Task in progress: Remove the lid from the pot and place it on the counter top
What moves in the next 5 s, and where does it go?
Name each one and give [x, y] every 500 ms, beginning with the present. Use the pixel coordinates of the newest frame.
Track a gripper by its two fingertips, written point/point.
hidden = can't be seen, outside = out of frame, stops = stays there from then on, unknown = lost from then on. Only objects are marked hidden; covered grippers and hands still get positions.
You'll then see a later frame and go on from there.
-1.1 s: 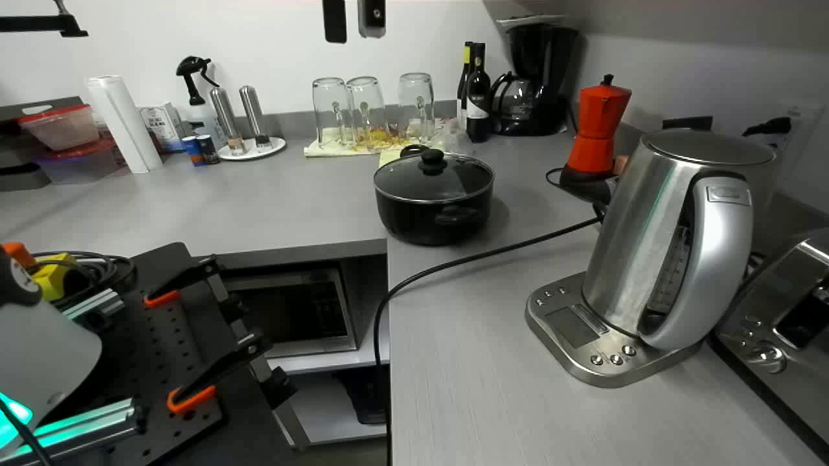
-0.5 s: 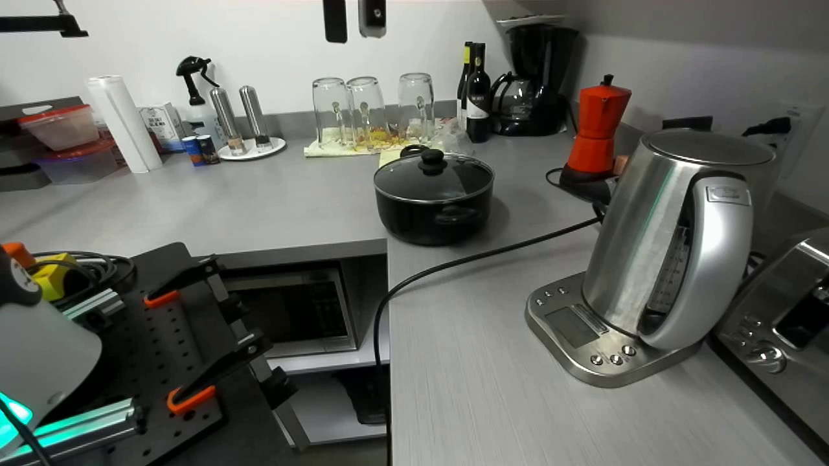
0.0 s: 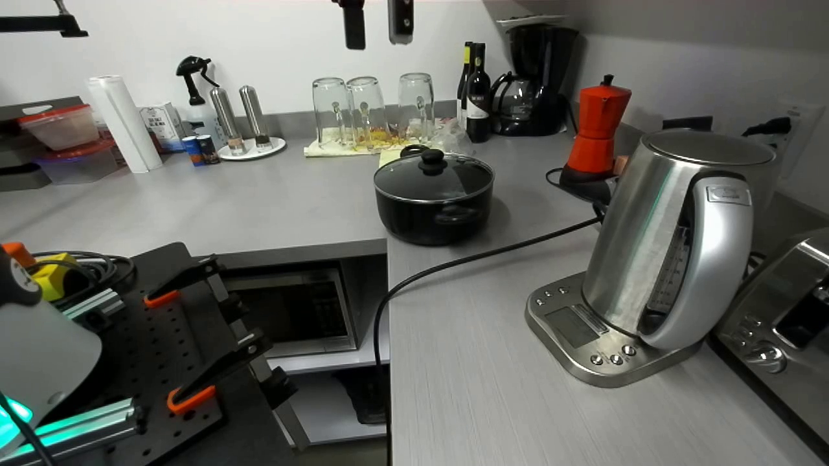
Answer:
glass lid with black knob: [434, 176] [434, 176] [434, 176] [434, 176] [434, 176] [434, 176] [434, 176] [434, 176] [434, 176] [435, 175] [439, 160]
gripper: [404, 47]/[361, 54] [442, 57]/[389, 64] [466, 76]/[411, 82] [484, 96]/[432, 101] [483, 108]/[436, 112] [472, 123]/[428, 126] [461, 132]/[418, 134] [462, 150]/[419, 151] [455, 161]/[415, 161] [446, 162]/[424, 162] [447, 155]/[425, 156]

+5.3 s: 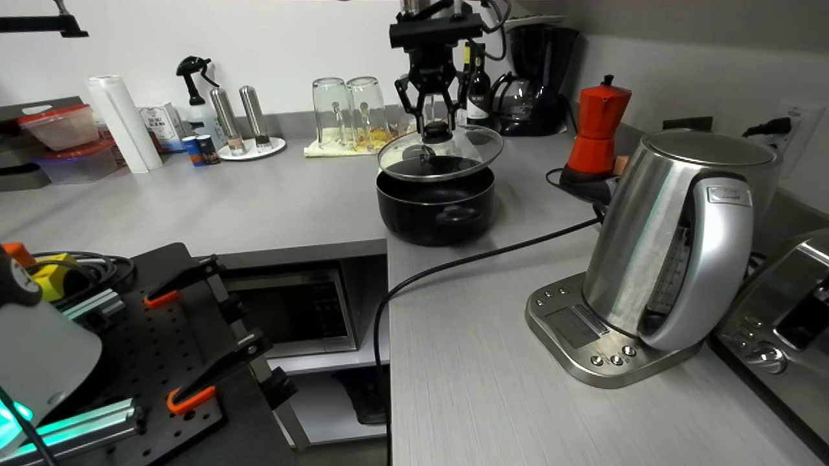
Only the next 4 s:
glass lid with black knob: [440, 151] [410, 146] [380, 141] [351, 137] [334, 157] [317, 176] [312, 198] [319, 208] [327, 208]
gripper: [449, 135]/[426, 138] [437, 100]/[413, 106] [397, 101]/[376, 108] [355, 119]/[337, 126] [328, 136]/[311, 143] [319, 155]/[304, 162] [319, 182]/[304, 189] [326, 192]/[314, 198] [336, 187]/[323, 196]

